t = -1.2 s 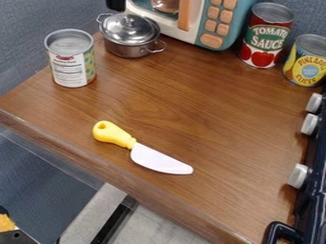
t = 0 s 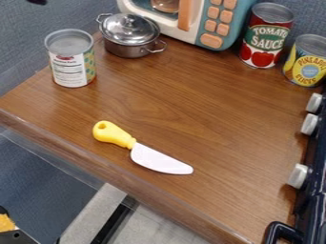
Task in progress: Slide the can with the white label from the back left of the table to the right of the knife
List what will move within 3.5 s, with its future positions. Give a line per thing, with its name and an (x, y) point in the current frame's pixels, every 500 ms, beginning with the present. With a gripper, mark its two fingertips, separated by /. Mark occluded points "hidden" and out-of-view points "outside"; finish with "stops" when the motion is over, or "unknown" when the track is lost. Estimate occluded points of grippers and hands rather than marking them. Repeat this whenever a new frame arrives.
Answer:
can with white label: (71, 58) (71, 58) (71, 58) (87, 66) (125, 79) (174, 100) (205, 113) (224, 121)
black robot gripper: (40, 4)/(62, 0) (21, 25)/(44, 9) (25, 50)/(49, 33) (52, 66)/(75, 46) (93, 81)/(113, 60) (141, 100)/(160, 77) (171, 112)/(189, 87) (191, 120)/(208, 94)

